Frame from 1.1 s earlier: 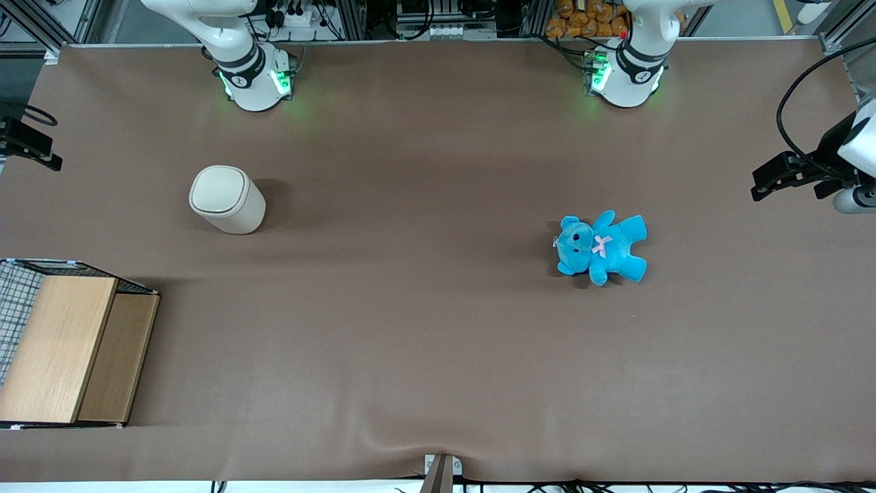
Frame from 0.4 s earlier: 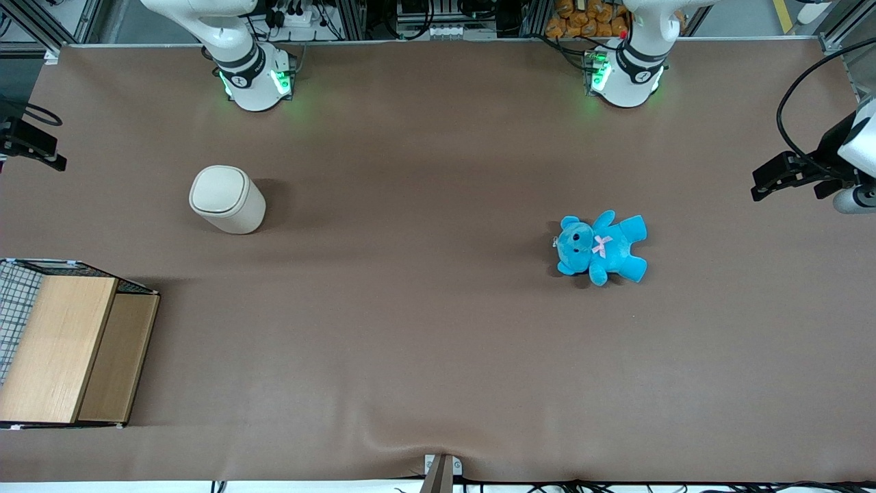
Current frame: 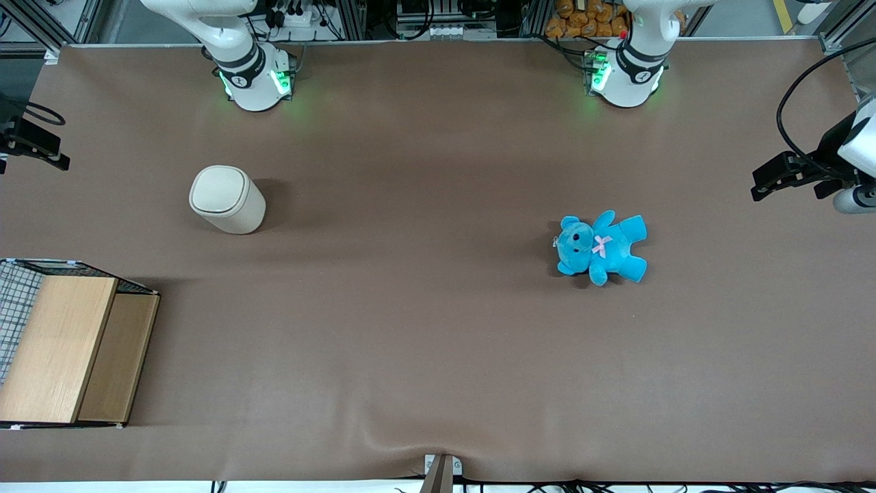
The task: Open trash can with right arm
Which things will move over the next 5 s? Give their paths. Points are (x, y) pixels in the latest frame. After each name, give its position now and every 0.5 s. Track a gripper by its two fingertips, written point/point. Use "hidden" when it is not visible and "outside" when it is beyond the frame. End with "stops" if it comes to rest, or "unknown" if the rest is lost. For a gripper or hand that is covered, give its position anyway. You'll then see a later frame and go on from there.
left gripper: (70, 160)/(67, 170) (84, 160)/(82, 169) (102, 164)/(100, 172) (129, 167)/(129, 174) (156, 173)/(155, 178) (176, 179)/(175, 186) (187, 184)/(186, 190) (195, 187)/(194, 192) (199, 188)/(197, 194) stops

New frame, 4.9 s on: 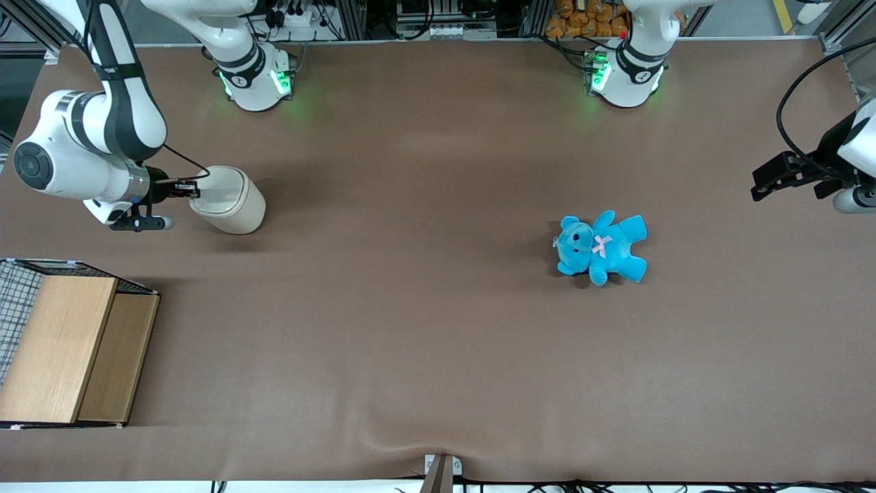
left gripper: (200, 192)/(199, 197) (200, 193)/(199, 198) (200, 185)/(199, 191) (195, 180)/(194, 187) (172, 178)/(172, 187) (128, 173)/(127, 183) (76, 159)/(73, 169) (29, 147)/(24, 156) (31, 148)/(26, 157) stops

